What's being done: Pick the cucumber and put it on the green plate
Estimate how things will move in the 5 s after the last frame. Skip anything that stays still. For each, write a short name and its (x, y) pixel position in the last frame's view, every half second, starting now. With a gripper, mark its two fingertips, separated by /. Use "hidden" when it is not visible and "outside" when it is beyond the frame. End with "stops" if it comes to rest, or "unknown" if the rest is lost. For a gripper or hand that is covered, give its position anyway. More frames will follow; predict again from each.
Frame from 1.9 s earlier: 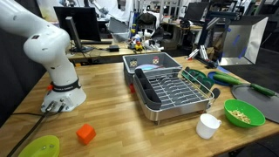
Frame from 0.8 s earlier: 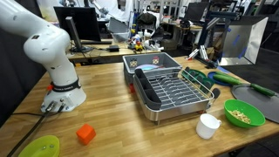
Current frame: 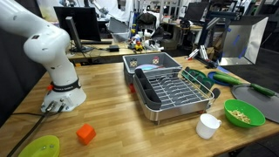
gripper: outside outside outside outside outside outside/(277, 70) outside/(269, 79) (276, 76)/(266, 79) (277, 77)/(266, 80) (272, 83)/(260, 87) (268, 89)/(257, 92)

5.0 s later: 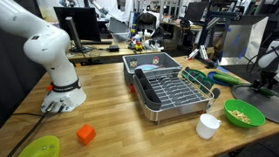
dark green cucumber: (263, 90) (263, 91) (265, 91) (268, 86) (261, 69) (246, 66) (240, 63) (234, 60) (223, 56) (213, 61) (207, 63)
gripper: (268, 89)/(257, 92) (267, 89)/(258, 91) (264, 89)/(259, 90) (265, 85)/(261, 86) (260, 69)/(256, 70) (244, 66)/(241, 67) (243, 66)/(239, 67) (238, 63)/(235, 64) (221, 55)/(219, 58) (206, 62)/(206, 64) (205, 62)/(205, 65)

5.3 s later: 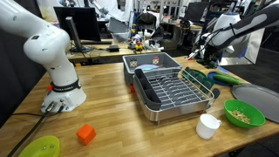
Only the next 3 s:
dark green cucumber: (207, 63) (200, 71) (198, 74) (197, 77) stops
gripper: (203, 62)/(204, 65) (199, 70)/(201, 72) (200, 70)/(203, 72) (197, 74)/(201, 76) (196, 74)/(199, 76) (196, 73)/(202, 76) (194, 65)/(202, 70)

